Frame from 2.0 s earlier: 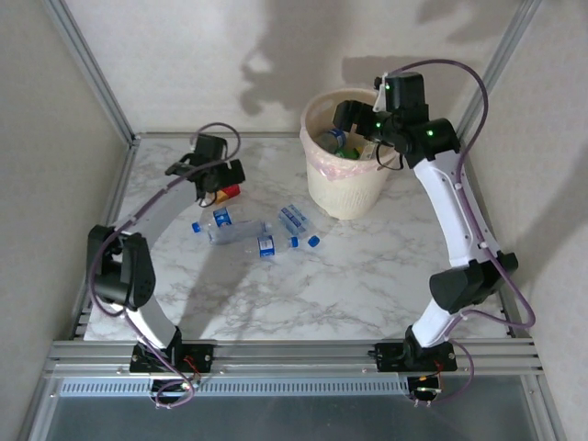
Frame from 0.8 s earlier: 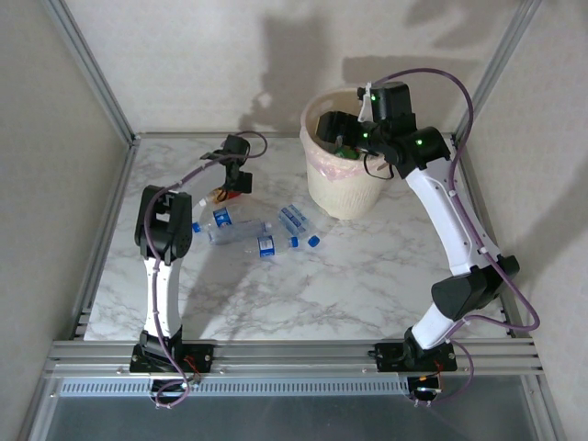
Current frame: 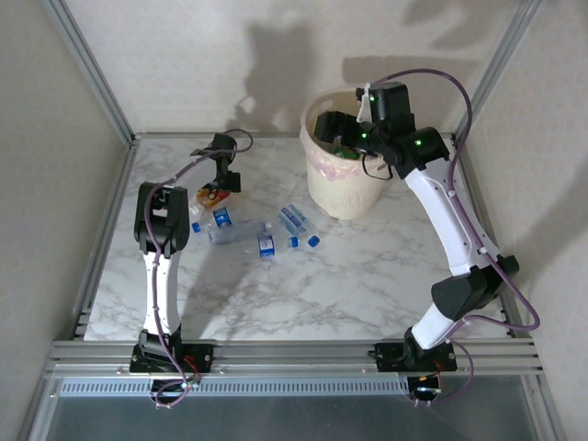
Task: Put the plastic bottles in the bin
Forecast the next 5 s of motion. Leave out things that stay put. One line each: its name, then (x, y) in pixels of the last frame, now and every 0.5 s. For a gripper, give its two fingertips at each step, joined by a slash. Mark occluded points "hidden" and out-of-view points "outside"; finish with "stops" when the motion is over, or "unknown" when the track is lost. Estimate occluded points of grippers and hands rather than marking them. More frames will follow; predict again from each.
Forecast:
bottle with red and gold label: (211, 197) (210, 204) (200, 213) (191, 223) (187, 226) (184, 225) (181, 225) (180, 223) (183, 224) stops
robot's left gripper: (203, 188)/(231, 188) (202, 194)/(231, 193) (182, 206)/(212, 201) (177, 216)/(207, 210) (173, 231)/(203, 219) (164, 231)/(193, 216) (159, 224)/(187, 207) (156, 224)/(187, 211) (128, 224)/(149, 203) (138, 249)/(158, 230) (147, 248)/(172, 226)
robot's right gripper: (319, 129)/(350, 138) (316, 130)/(347, 139) (312, 131)/(343, 139) (312, 137)/(344, 145) (319, 147)/(350, 153) (317, 148)/(348, 154) (314, 148)/(344, 154) (315, 149)/(345, 155) (315, 153)/(345, 160) stops

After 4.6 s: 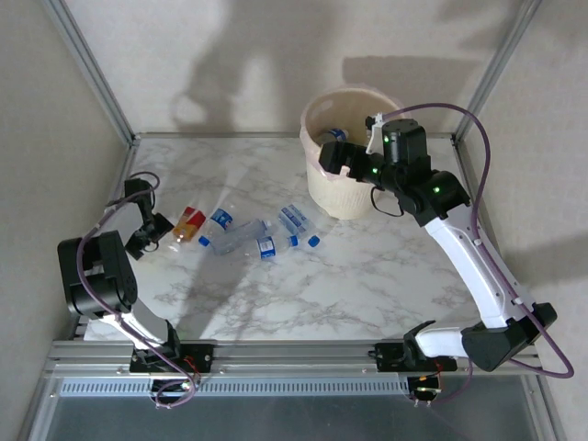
bottle with red and gold label: (187, 226) (185, 227) (184, 227) (184, 228) (185, 228) (187, 180) (235, 141) (258, 126) (264, 127) (318, 108) (354, 128)
robot's left gripper: (141, 252)/(162, 234) (150, 235)/(176, 214) (166, 227)/(194, 215) (172, 227)/(197, 217) (176, 226)/(195, 218) (178, 177)/(194, 163) (241, 130)/(247, 111) (262, 119)/(266, 100) (267, 120)/(273, 102) (245, 103)/(262, 78) (225, 132)/(250, 113)
robot's right gripper: (324, 153)/(354, 160) (317, 153)/(347, 159) (316, 150)/(346, 157) (316, 149)/(346, 157) (319, 148)/(348, 156) (287, 164)/(316, 165) (257, 179)/(281, 174) (264, 167)/(277, 165) (269, 165)/(276, 165) (304, 142)/(312, 143) (346, 126)/(359, 131)

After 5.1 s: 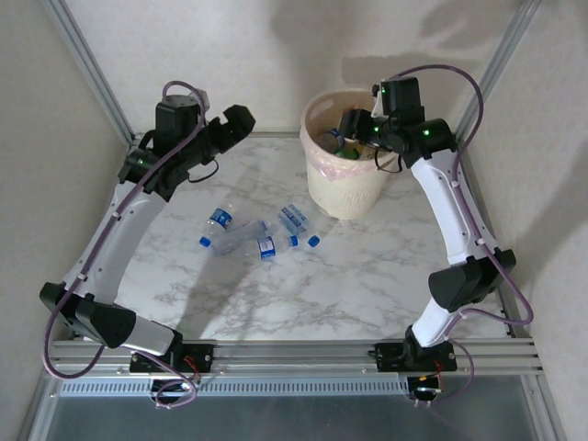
bottle with pale blue label: (297, 222) (297, 222) (297, 222) (297, 222) (297, 222) (296, 223) (296, 223) (286, 201) (310, 116) (339, 83) (347, 120)
robot's left gripper: (224, 137)/(250, 118) (229, 148)/(253, 130) (237, 160)/(259, 142) (232, 163)/(254, 144) (226, 171)/(249, 153) (225, 173)/(248, 156) (223, 172)/(247, 155) (224, 171)/(247, 153) (223, 154)/(245, 135) (224, 154)/(247, 135) (214, 157)/(239, 138)
robot's right gripper: (345, 127)/(363, 133) (331, 133)/(357, 136) (296, 200)/(319, 191) (305, 242)/(322, 234) (307, 247)/(324, 239) (308, 246)/(323, 238) (308, 244)/(317, 240) (300, 233)/(310, 228) (298, 162)/(310, 159) (342, 118)/(354, 119) (331, 129)/(355, 130)

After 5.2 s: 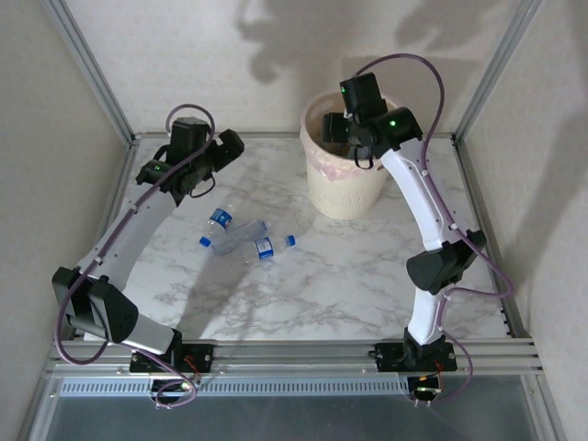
Pepsi bottle: (219, 221) (219, 221) (219, 221) (215, 222) (211, 223) (210, 223) (210, 223) (210, 222) (221, 197) (241, 156) (258, 124)
robot's left gripper: (207, 163)/(235, 143) (198, 204)/(229, 194) (203, 223)/(234, 218) (210, 211)/(239, 208) (203, 210)/(225, 206) (197, 215)/(224, 210) (200, 218)/(223, 213) (202, 217)/(221, 213) (200, 195)/(218, 189) (239, 129)/(247, 111) (258, 115)/(261, 95)
robot's right gripper: (331, 129)/(356, 131) (326, 141)/(352, 142) (315, 150)/(344, 150) (300, 156)/(328, 155) (299, 153)/(326, 153) (298, 153)/(327, 153) (297, 154)/(325, 154) (299, 154)/(324, 155) (297, 156)/(321, 155) (264, 166)/(288, 165) (275, 159)/(293, 160)

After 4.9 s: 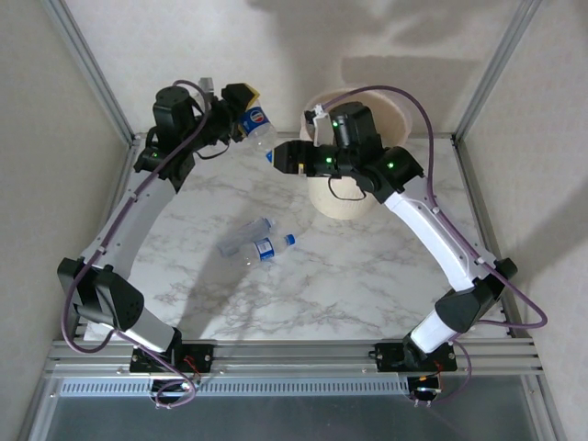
Pepsi bottle: (256, 124) (266, 124) (300, 100) (329, 85) (337, 113) (346, 141) (347, 146) hidden hidden hidden (347, 144)
clear unlabelled bottle: (245, 235) (245, 235) (245, 235) (245, 235) (245, 235) (245, 235) (241, 233) (237, 230) (237, 221) (234, 176) (246, 146)
robot's left gripper: (255, 115)/(259, 95) (265, 115)/(269, 96) (262, 117)/(272, 88) (219, 120)/(246, 100) (221, 190)/(254, 185) (228, 213)/(260, 218) (232, 220)/(262, 228) (226, 224)/(253, 228) (228, 223)/(248, 223) (228, 197)/(247, 194) (229, 103)/(246, 92)
robot's right gripper: (274, 159)/(293, 160) (274, 159)/(285, 160) (280, 150)/(288, 151) (327, 115)/(337, 118) (326, 126)/(348, 132) (340, 132)/(363, 139) (336, 129)/(359, 136) (334, 140)/(355, 146) (335, 143)/(353, 148) (324, 150)/(342, 154) (340, 141)/(357, 144)

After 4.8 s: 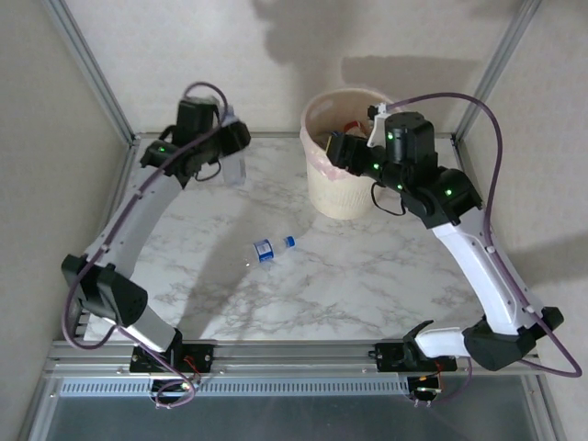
clear unlabelled bottle: (232, 149) (266, 141) (299, 134) (332, 127) (336, 128) (333, 131) stops
robot's left gripper: (226, 142)/(244, 134) (278, 63)/(295, 53) (310, 80)/(327, 72) (309, 83)/(340, 70) (263, 109)/(299, 100) (250, 206)/(284, 210) (254, 220)/(285, 230) (236, 217)/(268, 216) (247, 235)/(277, 246) (250, 249)/(277, 263) (261, 254)/(275, 261)
robot's right gripper: (331, 144)/(348, 147) (350, 141)/(367, 143) (361, 148)/(377, 151) (361, 149)/(377, 152) (353, 158)/(369, 162) (337, 150)/(353, 153) (336, 157)/(357, 161) (307, 188)/(329, 188) (310, 179)/(337, 180) (326, 169)/(352, 172) (337, 165)/(359, 170)

